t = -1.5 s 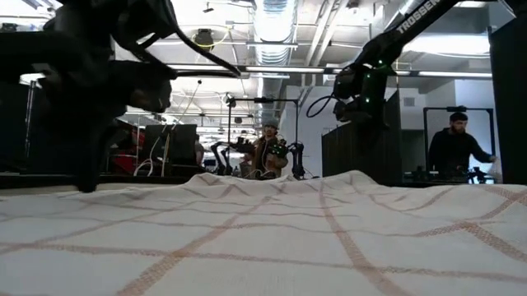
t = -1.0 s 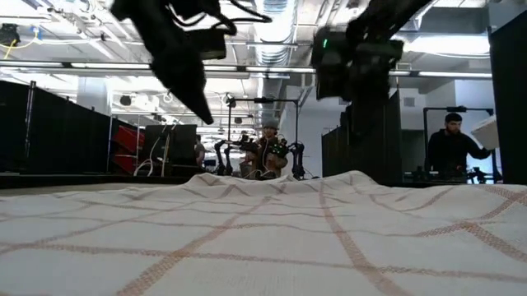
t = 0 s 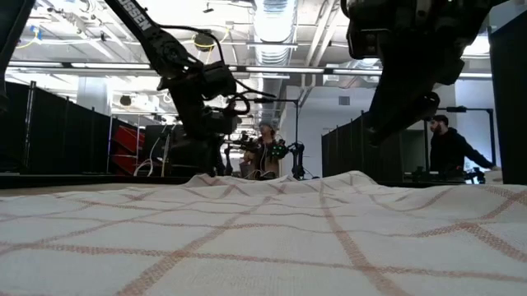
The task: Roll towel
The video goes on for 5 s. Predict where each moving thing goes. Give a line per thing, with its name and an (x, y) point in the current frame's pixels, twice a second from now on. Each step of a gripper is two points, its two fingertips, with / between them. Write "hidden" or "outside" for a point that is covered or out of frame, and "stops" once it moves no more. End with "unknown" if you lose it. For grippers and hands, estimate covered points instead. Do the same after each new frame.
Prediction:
white towel with red checks: (268, 226) (264, 221) (261, 217) (259, 214) (259, 214) (259, 214) (259, 214) (259, 212) (261, 215) (264, 221) (267, 227)
robot's left gripper: (219, 169)/(214, 174) (223, 172)/(220, 178) (209, 170)/(209, 170) (202, 167)/(203, 166) (214, 159)/(214, 161) (213, 171)/(212, 174) (212, 178)/(210, 183) (209, 184)/(209, 184) (209, 184)/(209, 184) (215, 168)/(215, 168) (212, 155)/(212, 156)
robot's right gripper: (364, 138)/(367, 150) (372, 141)/(375, 153) (382, 139)/(383, 152) (388, 130)/(386, 145) (362, 179)/(362, 190) (384, 208)/(384, 221) (375, 207)/(374, 217) (366, 204)/(367, 215) (333, 224)/(342, 232) (455, 290)/outside (500, 293)/outside

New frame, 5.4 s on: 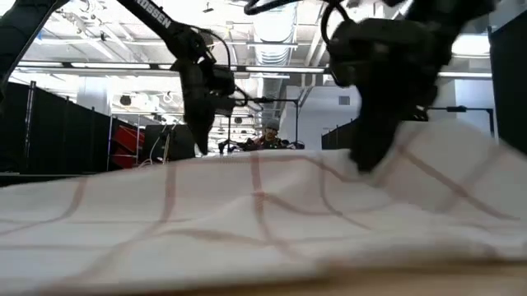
white towel with red checks: (276, 212) (276, 215) (269, 224) (268, 227) (268, 227) (271, 226) stops
robot's left gripper: (204, 154)/(204, 154) (197, 170)/(197, 170) (216, 173)/(216, 173) (214, 174)/(214, 174) (188, 187)/(187, 187) (183, 190)/(183, 189) (195, 153)/(194, 151) (245, 165)/(241, 156) (183, 90)/(159, 83) (58, 68)/outside outside
robot's right gripper: (351, 169)/(359, 177) (424, 151)/(420, 173) (498, 258)/(492, 263) (445, 147)/(435, 162) (371, 203)/(375, 201) (347, 200)/(351, 199) (368, 111)/(365, 119) (433, 146)/(419, 157) outside outside outside

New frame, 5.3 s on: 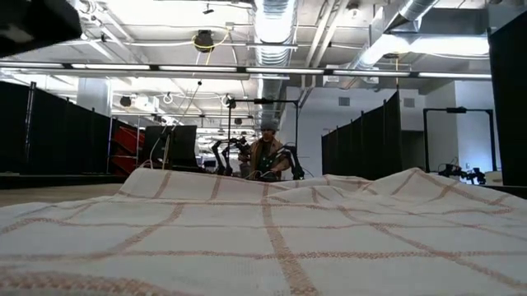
white towel with red checks: (272, 225) (271, 225) (270, 225) (268, 206) (266, 174) (263, 147) (264, 146) (268, 159) (267, 168) (265, 172) (262, 175)
robot's left gripper: outside outside outside outside outside outside outside (154, 41)/(154, 41) (176, 93)/(176, 93) (188, 120)/(188, 120) (191, 134)/(191, 134)
robot's right gripper: outside outside outside outside outside outside outside (439, 91)/(439, 91) (382, 119)/(382, 119) (379, 130)/(379, 130) (370, 164)/(370, 164)

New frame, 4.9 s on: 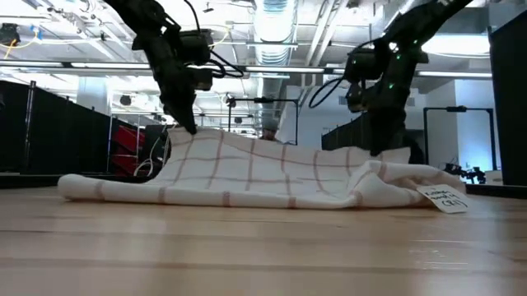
white towel with red checks: (263, 175) (255, 175) (251, 187) (251, 188) (251, 188) (250, 188) (249, 188) (253, 186) (277, 178) (301, 171) (309, 175)
robot's left gripper: (193, 132)/(193, 132) (187, 136)/(187, 136) (183, 138)/(185, 137) (180, 148)/(181, 145) (187, 152)/(187, 151) (185, 153)/(186, 151) (185, 153)/(186, 151) (180, 176)/(178, 176) (179, 191)/(177, 192) stops
robot's right gripper: (372, 160)/(372, 160) (368, 164)/(368, 164) (349, 152)/(351, 153) (377, 131)/(379, 142) (383, 185)/(394, 192) (361, 187)/(376, 192) (360, 200)/(364, 201) (367, 196)/(368, 196) (390, 202)/(390, 202) (443, 155)/(443, 155) (480, 163)/(481, 168)

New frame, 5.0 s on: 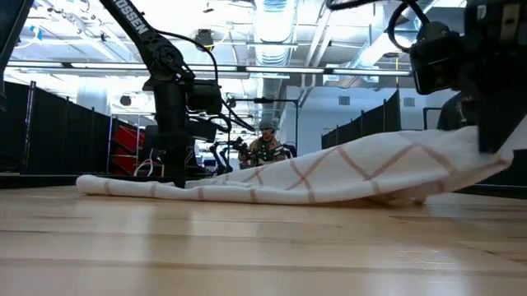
white towel with red checks: (309, 175) (259, 188) (259, 193) (263, 196) (263, 196) (262, 195) (260, 194) (260, 194) (256, 195) (248, 195) (245, 196)
robot's left gripper: (176, 192)/(174, 193) (166, 147)/(162, 145) (159, 130)/(159, 127) (157, 129)/(158, 124) (100, 150)/(96, 143) (36, 192)/(28, 189) (101, 151)/(98, 145) (132, 178)/(132, 171) (88, 211)/(79, 209) (113, 168)/(110, 164) (131, 179)/(132, 177)
robot's right gripper: (480, 163)/(481, 168) (430, 160)/(433, 168) (496, 153)/(482, 162) (367, 129)/(368, 135) (348, 180)/(351, 182) (349, 197)/(353, 198) (347, 162)/(350, 165) (341, 187)/(344, 188) (344, 194)/(348, 195) (342, 172)/(343, 174) (362, 191)/(363, 192)

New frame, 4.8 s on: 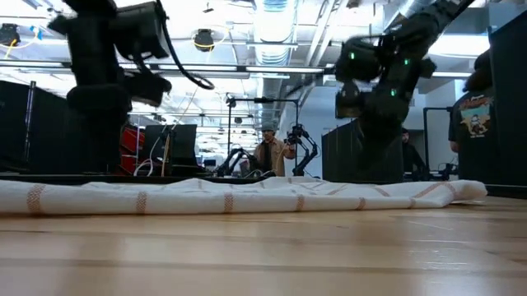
robot's left gripper: (118, 167)/(117, 167) (116, 199)/(116, 201) (130, 195)/(131, 197) (131, 138)/(126, 133) (43, 154)/(26, 150) (16, 199)/outside (16, 202)/outside (15, 202)/outside outside (12, 165)/outside (92, 28)/(75, 13)
robot's right gripper: (356, 178)/(356, 180) (371, 199)/(372, 200) (389, 204)/(388, 206) (399, 145)/(391, 152) (420, 167)/(408, 171) (420, 182)/(410, 185) (457, 217)/(444, 217) (435, 175)/(422, 181) (481, 244)/(462, 241) (457, 211)/(440, 211) (444, 93)/(425, 105)

